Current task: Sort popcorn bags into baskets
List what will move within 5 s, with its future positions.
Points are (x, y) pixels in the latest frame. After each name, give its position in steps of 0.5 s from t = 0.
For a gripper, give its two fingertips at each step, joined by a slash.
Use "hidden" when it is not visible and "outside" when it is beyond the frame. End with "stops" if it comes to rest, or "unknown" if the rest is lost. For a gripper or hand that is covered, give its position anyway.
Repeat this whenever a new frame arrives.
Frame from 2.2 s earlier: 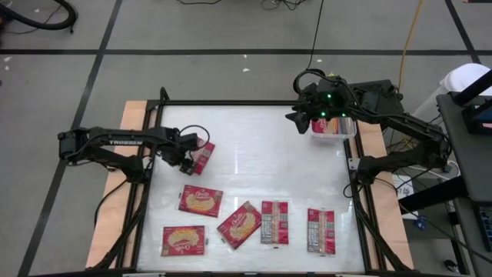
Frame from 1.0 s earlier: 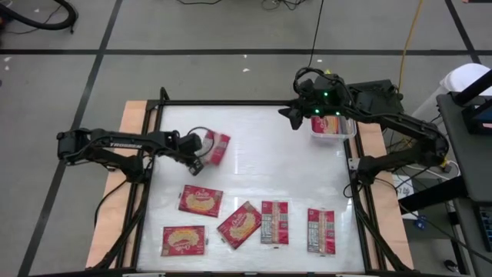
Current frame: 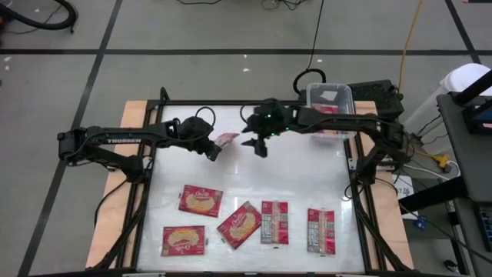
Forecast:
red popcorn bag: (224, 142) (229, 158) (231, 153) (246, 141) (264, 111) (265, 61) (254, 43) (248, 46) (249, 59) (251, 85) (254, 127)
robot's left gripper: (221, 151)/(221, 151) (228, 162)/(228, 162) (230, 157)/(231, 158) (227, 136)/(230, 140) (228, 128)/(231, 132) (233, 95)/(233, 101) (245, 67)/(246, 75) (254, 60)/(255, 66) (252, 59)/(252, 60) (243, 111)/(243, 111) (240, 146)/(240, 147)
robot's right gripper: (242, 143)/(242, 132) (234, 158)/(230, 145) (236, 149)/(236, 149) (251, 140)/(252, 140) (273, 112)/(273, 112) (277, 62)/(277, 62) (268, 50)/(268, 49) (260, 54)/(260, 54) (261, 63)/(261, 62) (286, 88)/(290, 85) (261, 126)/(264, 122)

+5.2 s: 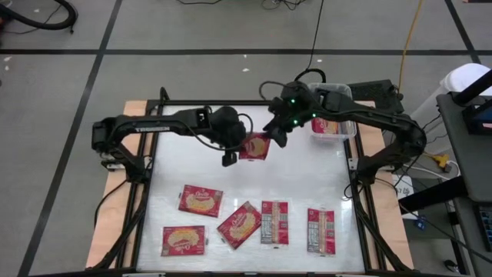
red popcorn bag: (254, 146) (258, 147) (266, 141) (294, 131) (318, 111) (329, 108) (323, 115) stops
robot's left gripper: (245, 149)/(245, 150) (248, 150)/(248, 151) (247, 136)/(248, 141) (241, 121)/(246, 131) (239, 126)/(244, 133) (240, 130)/(244, 137) (241, 129)/(246, 135) (246, 134)/(251, 139) (230, 146)/(236, 151) (221, 166)/(228, 170) (222, 168)/(228, 172)
robot's right gripper: (261, 136)/(263, 131) (264, 145)/(264, 140) (268, 138)/(268, 137) (299, 125)/(299, 125) (324, 109)/(325, 108) (335, 106)/(335, 105) (327, 112)/(328, 110) (328, 104)/(335, 97) (317, 102)/(324, 97) (313, 110)/(323, 109) (314, 110)/(323, 110)

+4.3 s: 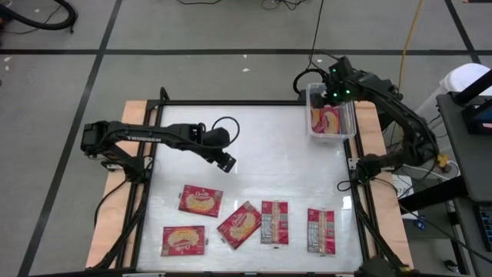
robot's left gripper: (223, 159)/(230, 163) (222, 169)/(228, 174) (222, 167)/(228, 172) (223, 164)/(228, 169) (223, 160)/(228, 165) (223, 162)/(228, 168) (223, 163)/(228, 169) (221, 158)/(226, 164) (219, 153)/(224, 159) (196, 179)/(201, 184) (188, 190)/(192, 197)
robot's right gripper: (313, 103)/(322, 102) (315, 108)/(325, 107) (317, 113)/(320, 113) (328, 110)/(328, 110) (329, 111)/(329, 111) (332, 117)/(335, 116) (333, 116)/(338, 114) (335, 111)/(340, 109) (320, 98)/(324, 97) (302, 109)/(305, 108) (298, 117)/(301, 116)

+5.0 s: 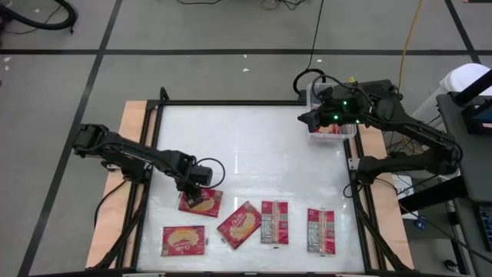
red popcorn bag: (201, 201) (201, 202) (202, 203) (204, 204) (208, 202) (211, 201) (214, 200) (214, 200) (224, 186) (233, 172) (240, 159)
robot's left gripper: (188, 190)/(192, 197) (176, 189)/(181, 195) (181, 190)/(188, 194) (190, 189)/(196, 194) (208, 182)/(208, 182) (217, 172)/(217, 172) (201, 179)/(204, 187) (205, 178)/(208, 188) (212, 184)/(213, 187) (227, 170)/(227, 170) (237, 148)/(237, 148)
robot's right gripper: (298, 117)/(301, 116) (296, 125)/(299, 123) (291, 129)/(293, 128) (290, 129)/(293, 128) (288, 125)/(290, 124) (269, 138)/(272, 136) (262, 148)/(264, 146) (265, 150)/(267, 147) (265, 150)/(267, 147) (262, 146)/(265, 144) (259, 143)/(261, 140)

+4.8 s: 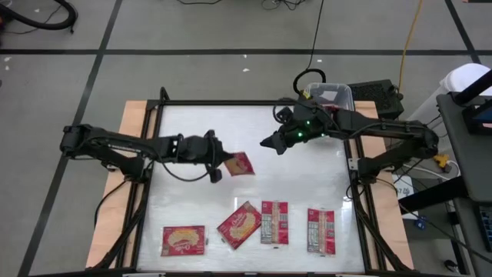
red popcorn bag: (238, 164) (242, 151) (245, 138) (248, 129) (254, 119) (270, 88) (286, 55) (291, 40) (277, 48) (266, 70) (254, 93)
robot's left gripper: (234, 157)/(234, 157) (239, 142)/(239, 142) (240, 118)/(240, 118) (242, 118)/(242, 118) (240, 112)/(242, 115) (231, 94)/(237, 99) (244, 101)/(248, 104) (250, 75)/(249, 78) (246, 69)/(241, 77) (241, 67)/(240, 69) (235, 73)/(234, 74)
robot's right gripper: (261, 144)/(263, 142) (256, 144)/(258, 139) (260, 141)/(264, 132) (246, 128)/(249, 123) (249, 120)/(249, 119) (271, 83)/(271, 83) (288, 48)/(288, 47) (293, 39)/(293, 39) (273, 46)/(273, 45) (259, 51)/(260, 51) (265, 78)/(268, 76)

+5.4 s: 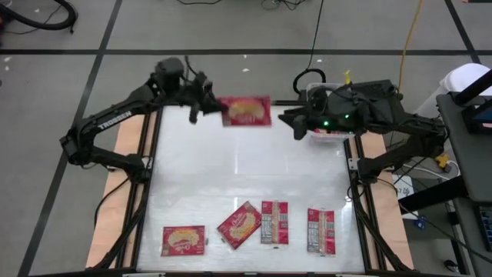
red popcorn bag: (245, 111) (243, 133) (242, 155) (247, 164) (263, 153) (285, 134) (307, 113) (325, 98) (324, 105) (323, 110) (323, 112)
robot's left gripper: (229, 109)/(229, 109) (228, 154)/(227, 155) (231, 159)/(230, 160) (231, 159)/(230, 160) (230, 135)/(231, 146) (226, 122)/(229, 131) (230, 111)/(233, 118) (230, 113)/(232, 120) (229, 112)/(232, 118) (229, 112)/(232, 118) (221, 122)/(224, 127)
robot's right gripper: (279, 117)/(284, 113) (257, 149)/(261, 143) (251, 170)/(254, 162) (253, 171)/(253, 171) (269, 161)/(270, 161) (304, 125)/(305, 125) (328, 102)/(328, 102) (324, 111)/(325, 111) (324, 114)/(324, 114) (321, 115)/(326, 116) (319, 108)/(324, 110)

